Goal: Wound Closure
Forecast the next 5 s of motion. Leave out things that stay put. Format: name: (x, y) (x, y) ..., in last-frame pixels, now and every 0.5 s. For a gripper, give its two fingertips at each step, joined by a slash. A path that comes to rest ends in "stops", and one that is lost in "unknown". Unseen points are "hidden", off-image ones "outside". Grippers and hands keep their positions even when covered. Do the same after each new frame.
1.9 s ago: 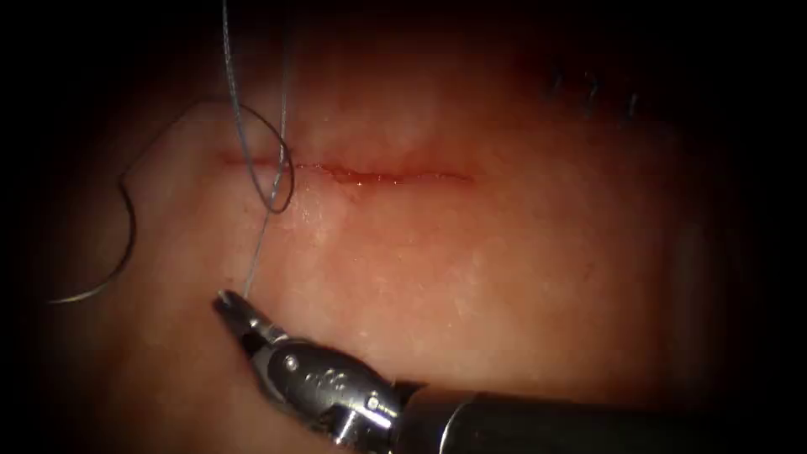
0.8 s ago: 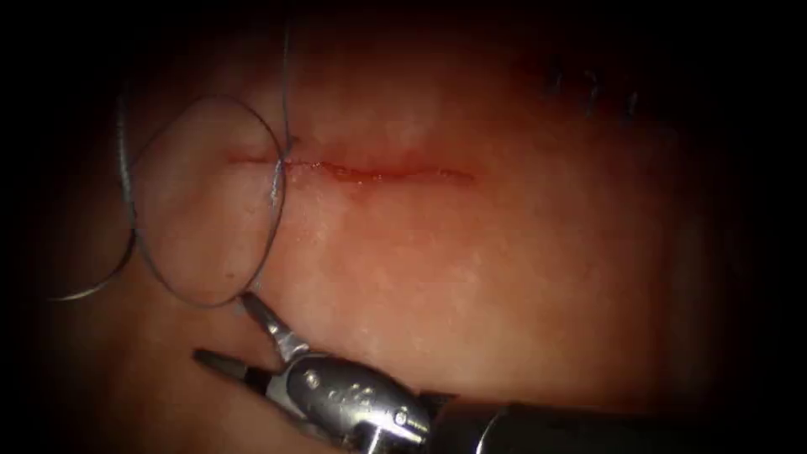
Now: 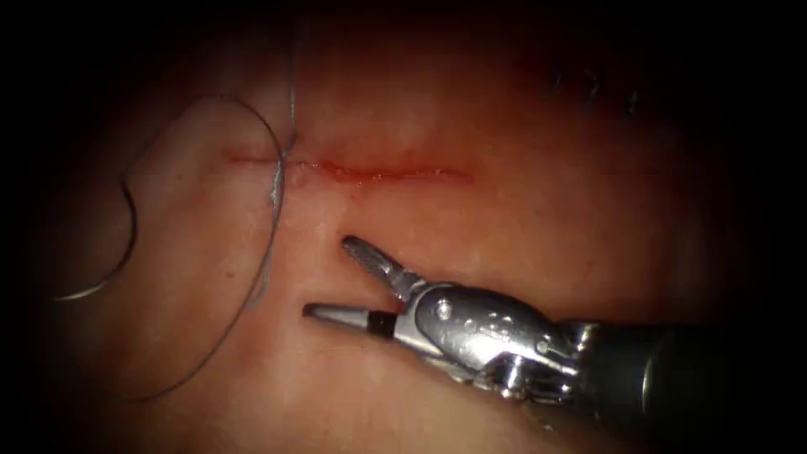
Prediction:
blue-grey suture thread: (202, 233) (217, 233) (208, 240) (213, 242) (214, 245) (206, 251) (198, 256) stops
curved suture needle: (110, 256) (110, 256) (110, 256) (110, 256) (110, 256) (105, 250) (103, 238) (100, 229) (97, 224) stops
left gripper: outside (253, 81)/(255, 96) (263, 128)/(264, 143) (272, 181)/(272, 195) (279, 202)/(279, 215) (279, 188)/(279, 201) (274, 169)/(274, 183) (271, 158)/(270, 171) (264, 155)/(263, 168) stops
right gripper: (344, 238)/(304, 310) (293, 145)/(269, 189) (253, 101)/(237, 132) (228, 63)/(221, 87) (226, 71)/(220, 95) (244, 106)/(249, 133) (254, 157)/(271, 185) (254, 181)/(299, 232) (249, 234)/(307, 279) (261, 263)/(320, 303) (274, 286)/(305, 304)

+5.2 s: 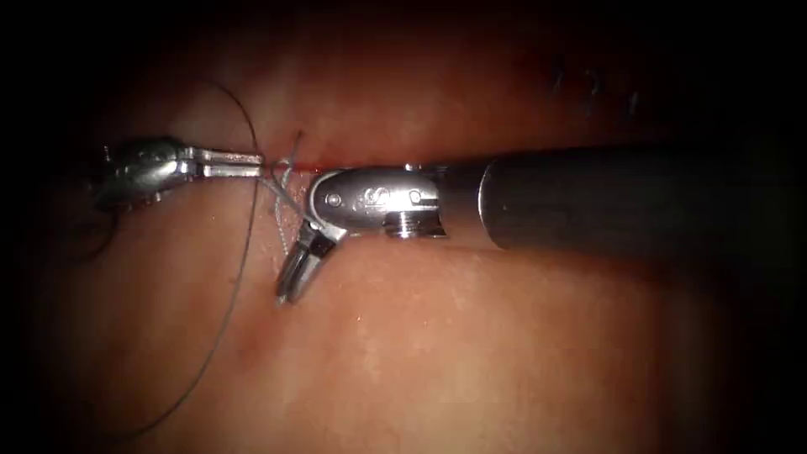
blue-grey suture thread: (192, 257) (202, 256) (212, 255) (209, 268) (207, 282) (209, 286) (211, 279) (207, 263) (209, 260) (208, 268) (212, 274)
left gripper: (262, 160)/(262, 172) (228, 209)/(228, 222) (193, 259)/(193, 272) outside outside outside outside (155, 175)/(156, 193) (228, 118)/(230, 135) (269, 82)/(271, 98) (283, 85)/(284, 99)
right gripper: (279, 295)/(291, 300) (275, 225)/(286, 231) (271, 155)/(280, 161) (281, 132)/(289, 139) (291, 109)/(298, 116) (304, 78)/(310, 92) (304, 59)/(306, 91) (281, 69)/(278, 127) (235, 94)/(218, 161) (198, 116)/(180, 188) (204, 113)/(186, 181)

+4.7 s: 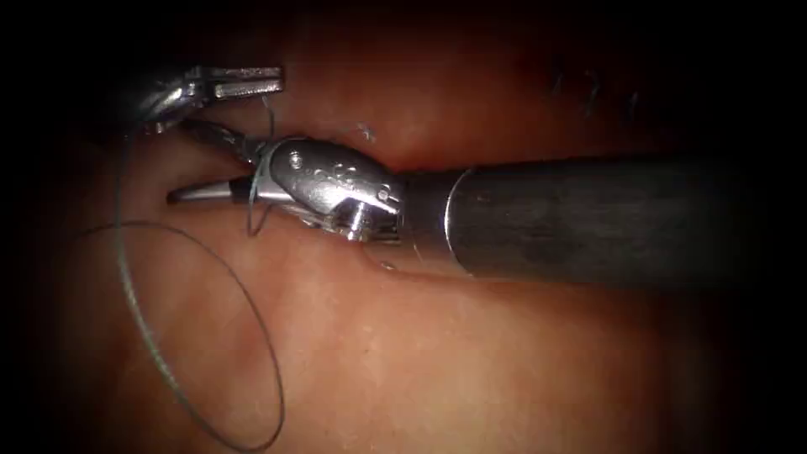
blue-grey suture thread: (208, 272) (214, 275) (215, 281) (227, 282) (227, 282) (208, 275) (202, 272) (214, 262) (219, 271) (201, 290) (191, 293)
left gripper: (281, 72)/(282, 86) (285, 93)/(285, 107) (288, 143)/(288, 157) (294, 161)/(294, 174) (290, 151)/(290, 164) (246, 135)/(246, 150) (280, 71)/(280, 86) (293, 81)/(293, 96) (290, 113)/(289, 127) (285, 164)/(284, 178) (298, 170)/(297, 183)
right gripper: (184, 124)/(168, 198) (217, 106)/(198, 170) (296, 102)/(277, 135) (334, 108)/(326, 119) (330, 112)/(310, 136) (327, 98)/(294, 144) (267, 97)/(235, 154) (234, 116)/(214, 170) (253, 99)/(231, 147) (291, 87)/(262, 126) (316, 87)/(273, 128)

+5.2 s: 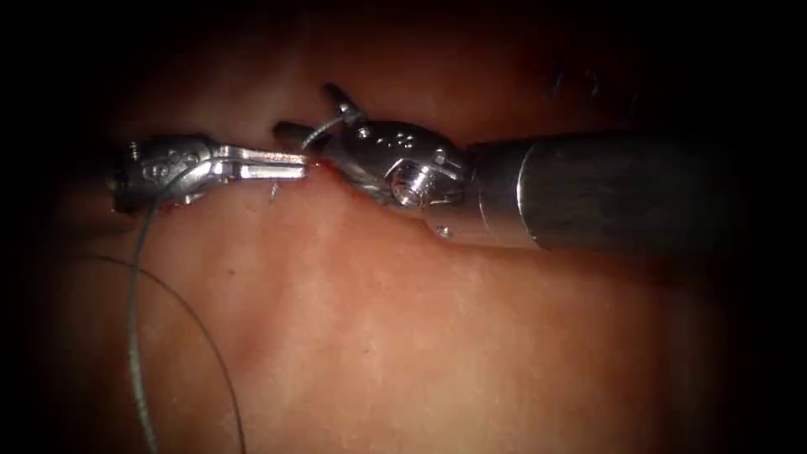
blue-grey suture thread: (192, 290) (191, 291) (188, 293) (184, 293) (179, 293) (177, 293) (211, 255) (246, 222) (261, 208) (272, 197) (276, 192)
left gripper: (306, 160)/(305, 173) (303, 160)/(302, 174) (298, 161)/(296, 175) (291, 164)/(289, 178) (282, 168)/(281, 182) (276, 165)/(275, 179) (265, 87)/(265, 98) (291, 18)/(291, 29) (280, 0)/(280, 1) outside outside
right gripper: (325, 84)/(275, 130) (339, 121)/(289, 129) (347, 143)/(303, 140) (341, 135)/(304, 128) (308, 131)/(284, 126) (304, 131)/(294, 131) (269, 151)/(257, 155) (270, 159)/(258, 166) (258, 190)/(248, 202) (253, 198)/(247, 209) (235, 210)/(231, 222)

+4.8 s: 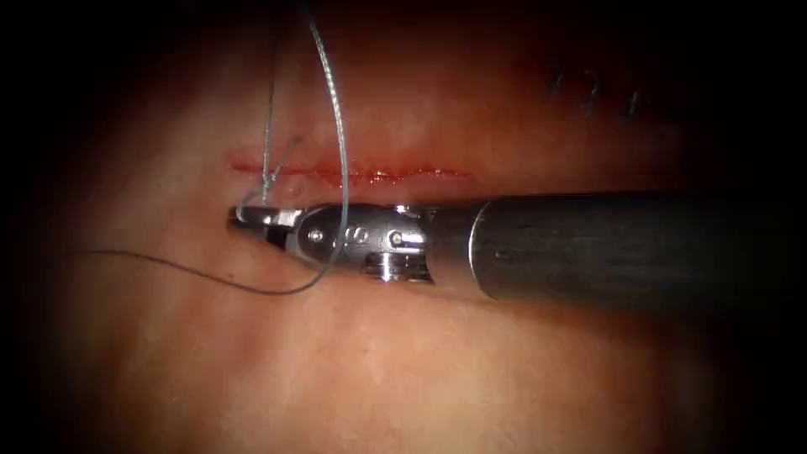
blue-grey suture thread: (274, 193) (279, 190) (282, 188) (282, 191) (281, 194) (258, 201) (212, 241) (187, 283) (181, 288) stops
right gripper: (232, 209)/(228, 221) (238, 211)/(236, 223) (243, 213)/(241, 228) (239, 216)/(237, 244) (234, 219)/(233, 261) (247, 219)/(241, 283) (286, 172)/(262, 242) (293, 107)/(255, 163) (257, 84)/(218, 137) (242, 90)/(205, 143) (233, 91)/(198, 144)

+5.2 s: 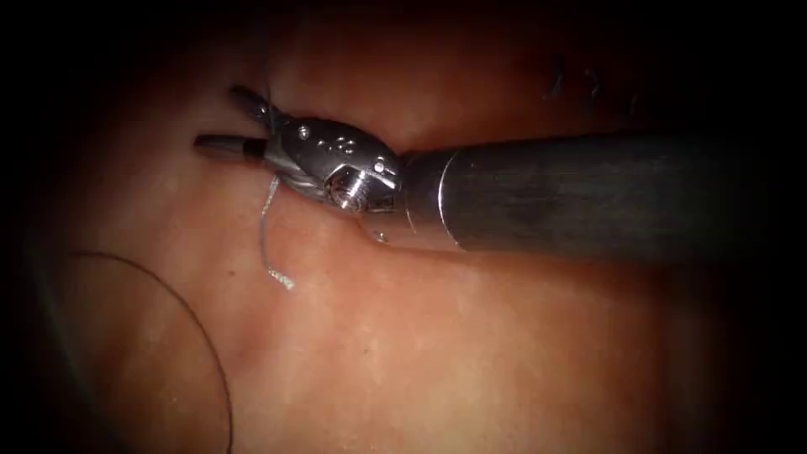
blue-grey suture thread: (174, 288) (174, 288) (178, 288) (183, 296) (188, 298) (208, 300) (212, 302) (209, 309) (202, 318) (217, 318) (195, 305)
left gripper: outside outside outside outside outside (190, 11)/(202, 144) (249, 102)/(240, 226) (295, 196)/(274, 284) (310, 253)/(294, 299) (304, 257)/(288, 300) (281, 222)/(279, 233)
right gripper: (231, 91)/(195, 143) (217, 132)/(211, 150) (225, 102)/(206, 148) (305, 83)/(277, 137) (340, 90)/(315, 146) (345, 99)/(318, 156) (373, 108)/(349, 164) (392, 109)/(368, 165) (390, 111)/(364, 168) (385, 113)/(359, 169) (380, 119)/(354, 173)

